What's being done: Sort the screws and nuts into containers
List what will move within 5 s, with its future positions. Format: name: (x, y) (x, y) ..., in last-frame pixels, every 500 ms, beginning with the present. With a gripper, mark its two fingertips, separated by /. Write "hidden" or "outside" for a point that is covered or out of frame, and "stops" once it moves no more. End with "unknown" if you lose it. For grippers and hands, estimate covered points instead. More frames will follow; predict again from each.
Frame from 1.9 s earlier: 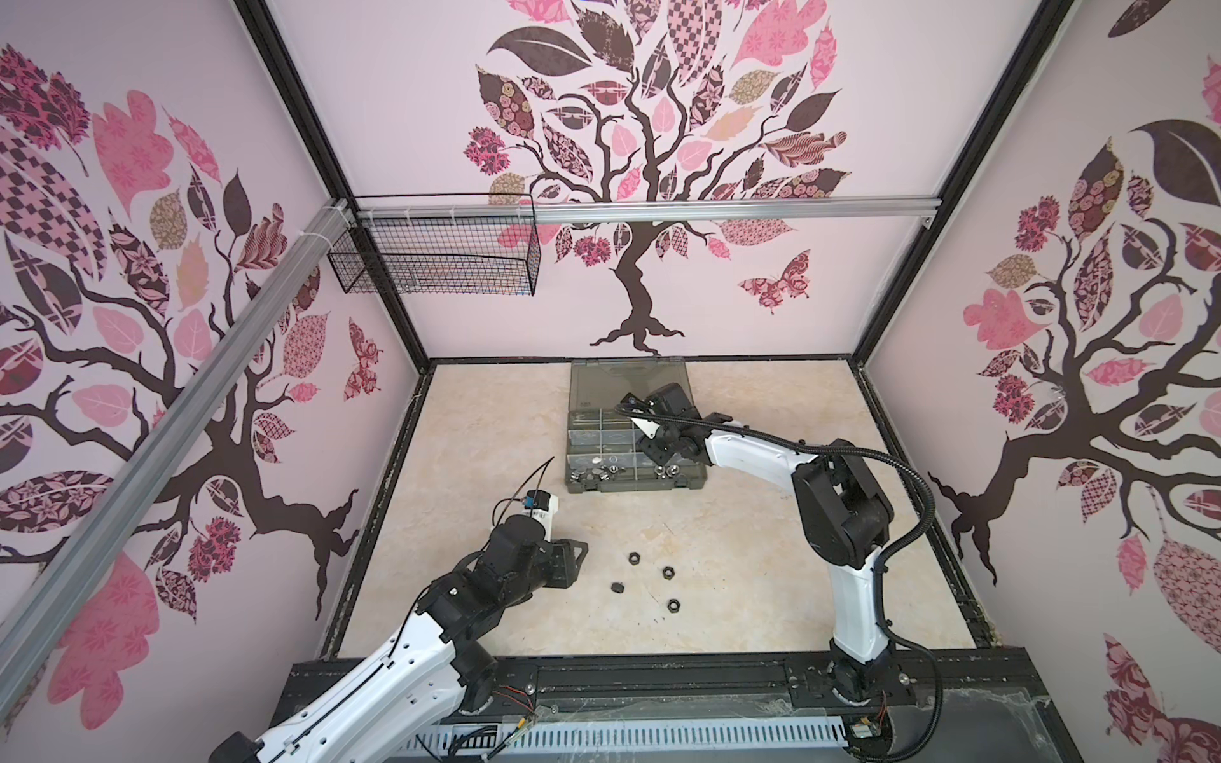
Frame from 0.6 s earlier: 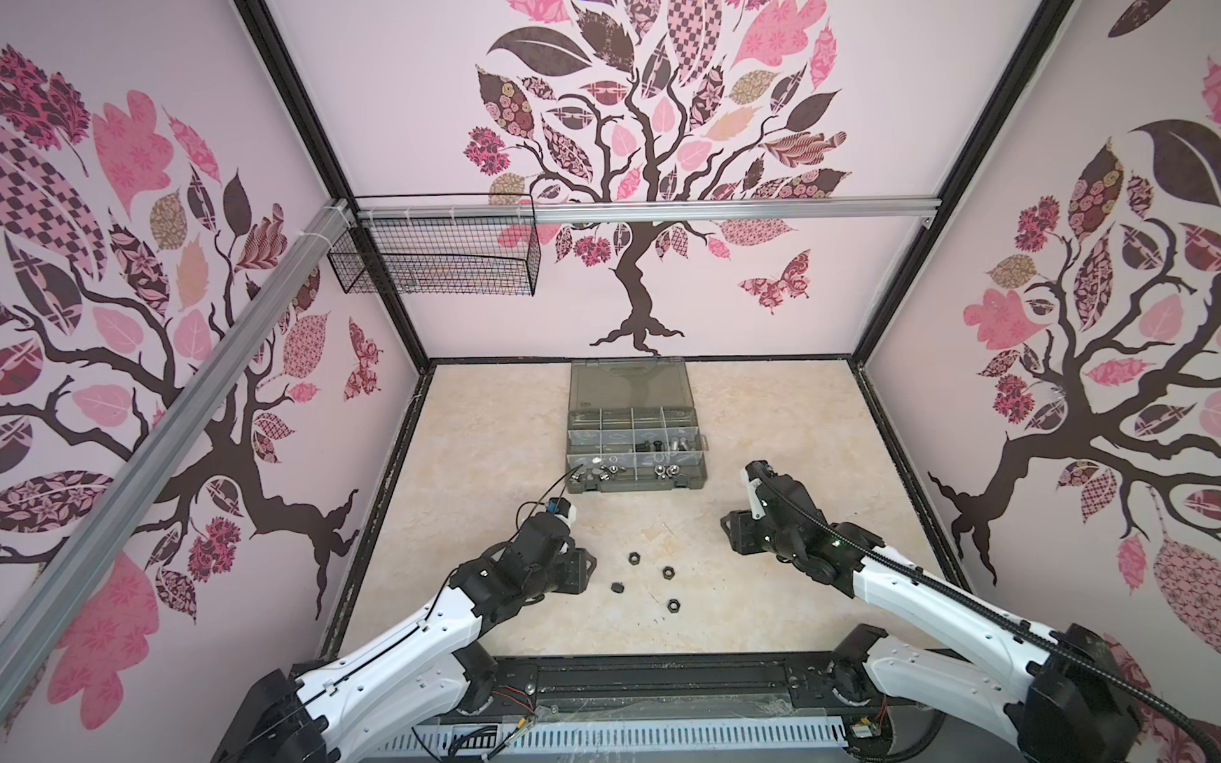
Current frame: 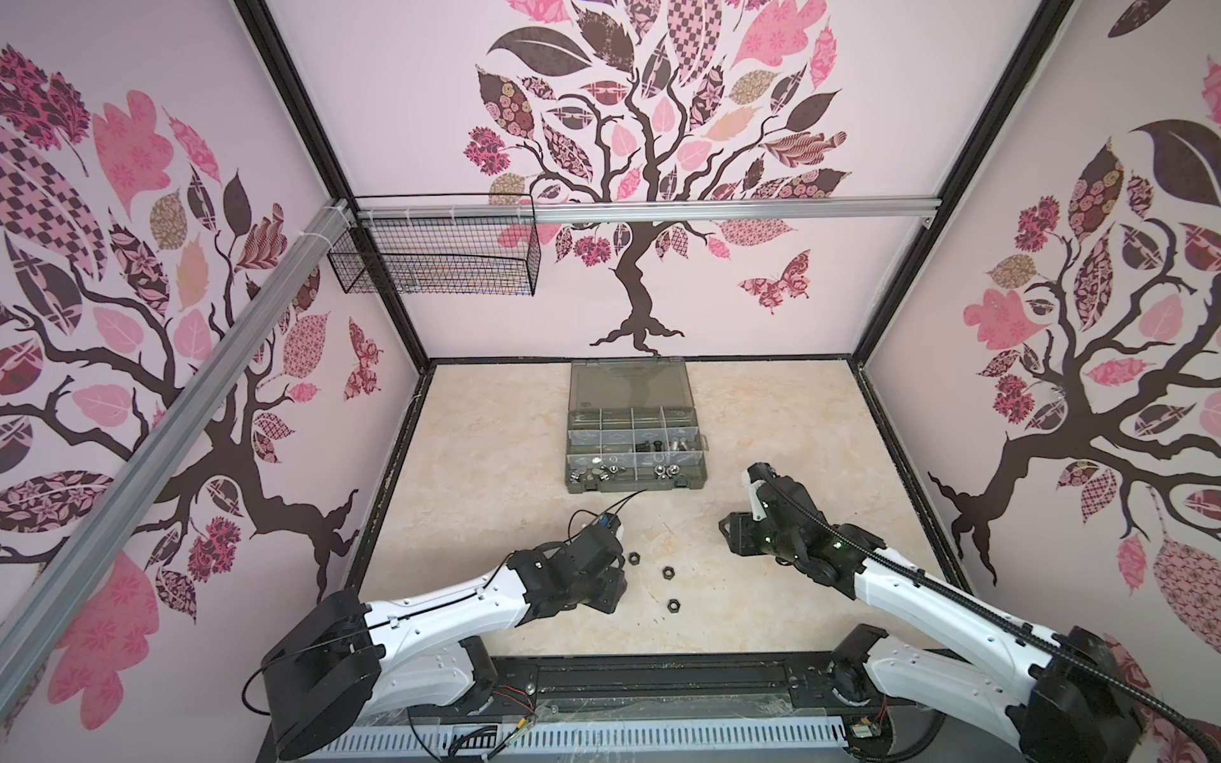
robot's left gripper: (606, 580)/(624, 586) (612, 587)/(629, 594) (612, 591)/(630, 598) (622, 581)/(640, 589) (624, 578)/(641, 586) (618, 577)/(634, 584) (618, 580)/(632, 586) (623, 582)/(633, 587) (625, 582)/(629, 583) (626, 470)/(630, 471) (613, 442)/(616, 443)

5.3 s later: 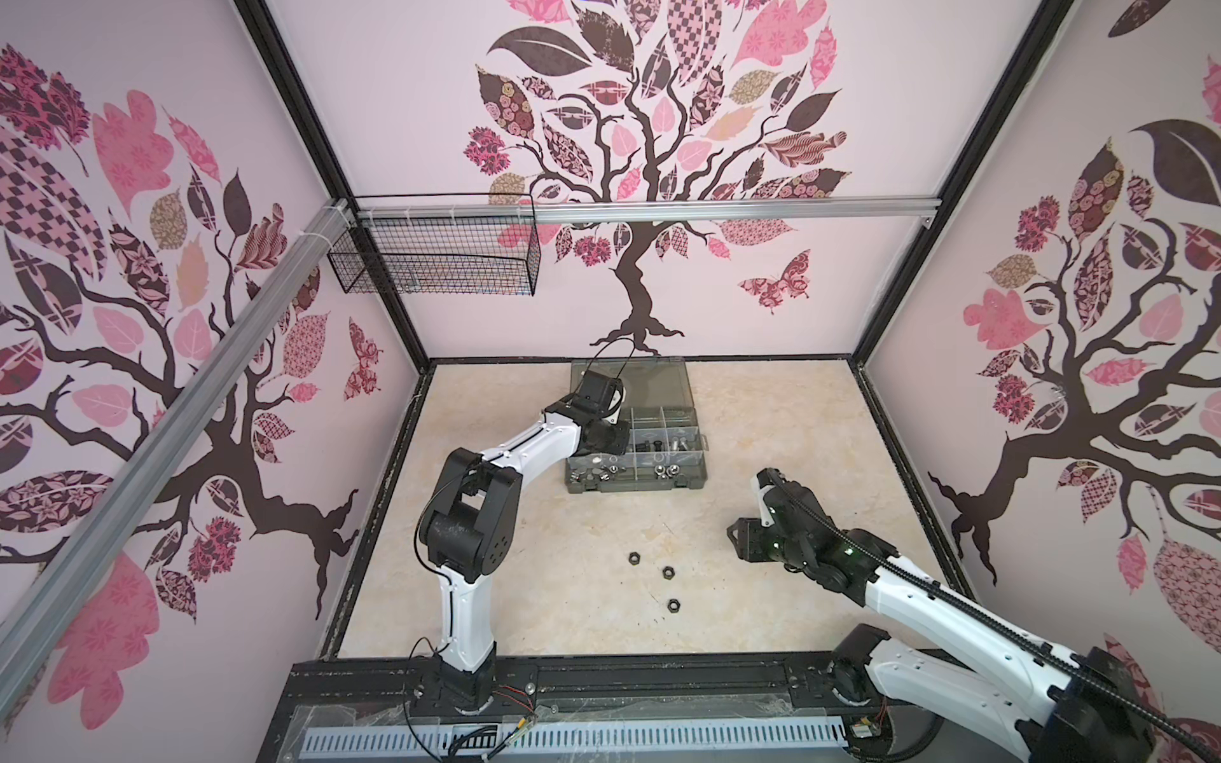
robot's left gripper: (612, 437)/(624, 439) (601, 450)/(615, 452) (568, 513)/(583, 513) (563, 527)/(577, 526) (563, 530)/(578, 529) (563, 533)/(577, 532) (563, 534)/(578, 533) (563, 533)/(577, 532) (563, 537)/(578, 536) stops
robot's right gripper: (728, 532)/(749, 532) (727, 535)/(748, 534) (706, 534)/(726, 531) (684, 567)/(702, 559) (667, 603)/(684, 590) (668, 612)/(683, 599) (669, 610)/(677, 603) (644, 529)/(651, 523) (617, 425)/(625, 422) (614, 436)/(623, 432) (614, 437)/(629, 431)

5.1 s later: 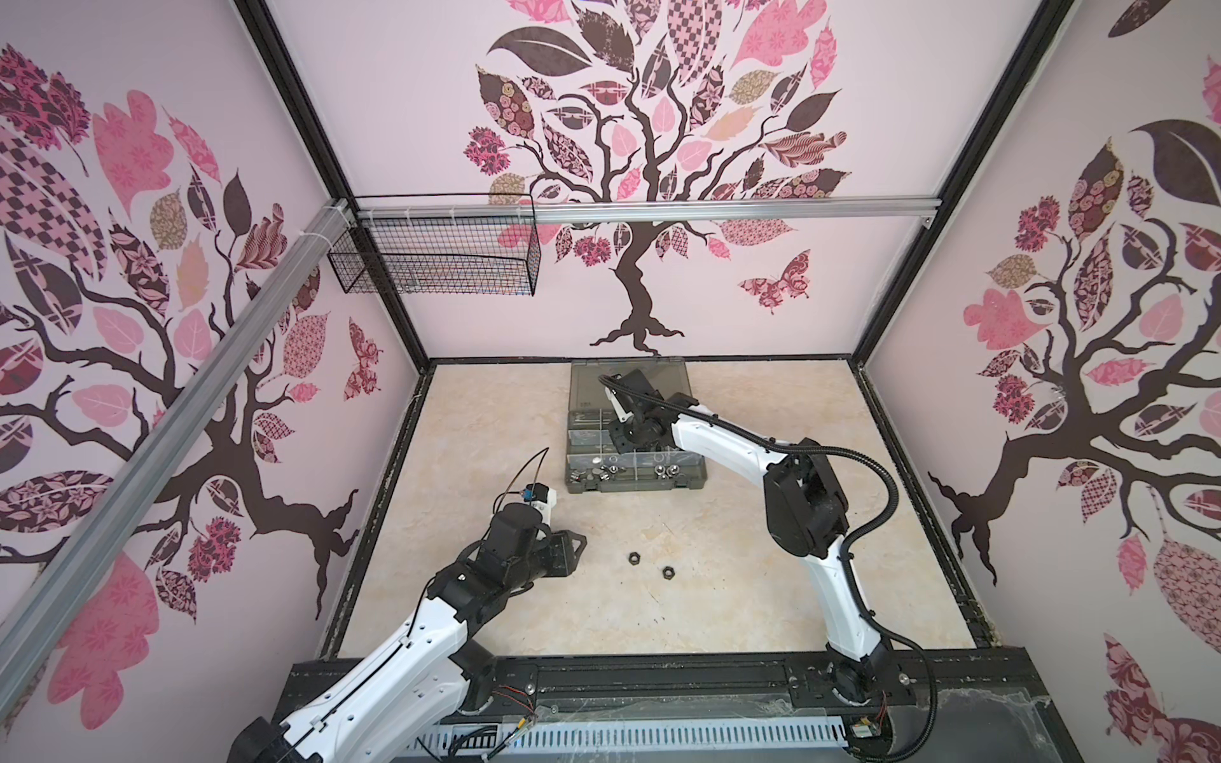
black nut: (633, 559) (633, 559) (633, 559) hidden hidden hidden hidden hidden (616, 448) stops
robot's left gripper: (570, 541)/(584, 541) (579, 548)/(595, 549) (618, 548)/(635, 554) (626, 552)/(642, 559) (631, 550)/(638, 553) (624, 409)/(630, 411) (615, 435)/(624, 438) (609, 421)/(625, 425) (564, 472)/(582, 474) (544, 510)/(562, 510) (544, 512)/(562, 511)
robot's right gripper: (615, 436)/(630, 429) (677, 467)/(696, 461) (710, 520)/(731, 516) (713, 519)/(734, 515) (716, 519)/(737, 515) (720, 519)/(741, 516) (723, 522)/(744, 519) (721, 523)/(743, 520) (710, 535)/(731, 530) (670, 563)/(690, 554) (660, 574)/(679, 563)

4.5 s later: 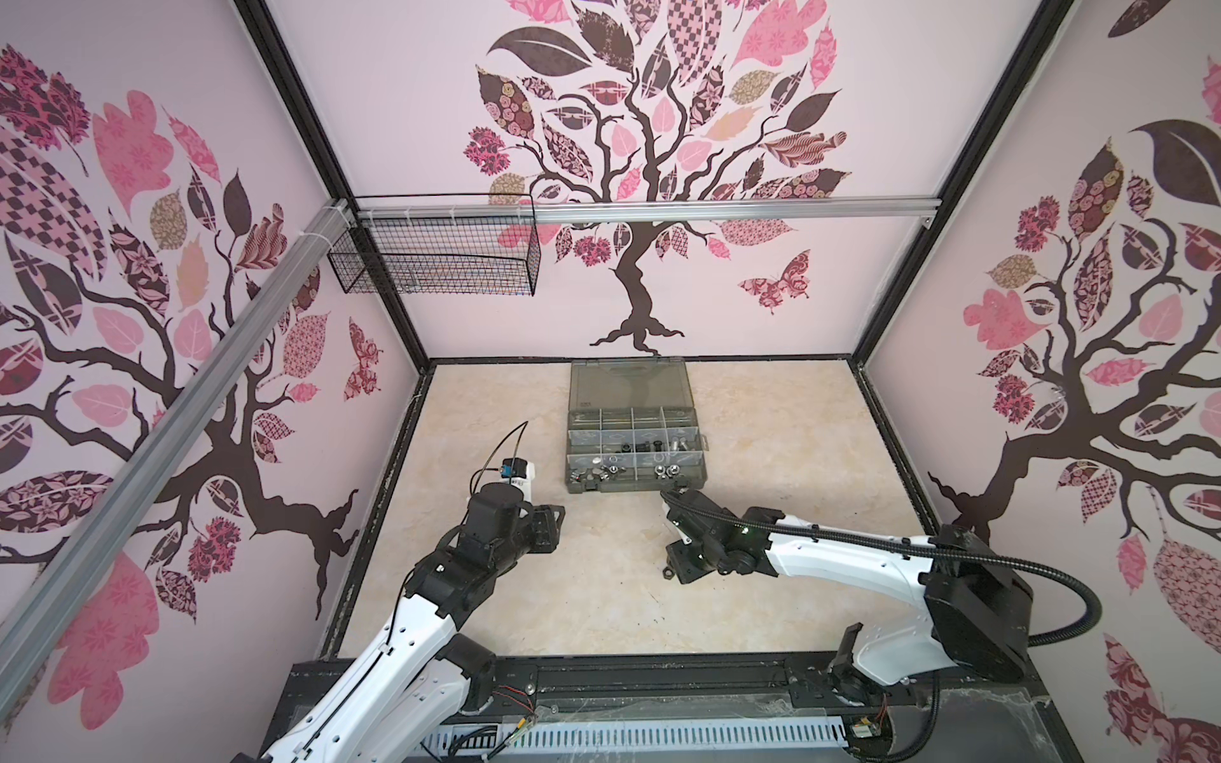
black nut: (668, 572) hidden hidden hidden hidden hidden hidden hidden (624, 448) stops
robot's left gripper: (543, 511)/(562, 510) (544, 513)/(562, 512) (545, 516)/(563, 515) (546, 515)/(564, 515) (547, 516)/(565, 515) (550, 516)/(567, 514) (548, 514)/(566, 512) (448, 463)/(493, 451) (451, 478)/(497, 468) (470, 464)/(514, 459) (466, 458)/(509, 452)
robot's right gripper: (669, 564)/(689, 555) (660, 574)/(678, 564) (663, 576)/(675, 569) (663, 573)/(671, 568) (632, 432)/(641, 429) (617, 443)/(625, 439) (615, 443)/(629, 437) (690, 395)/(730, 384) (793, 493)/(842, 500) (789, 456)/(834, 464) (788, 454)/(834, 462)

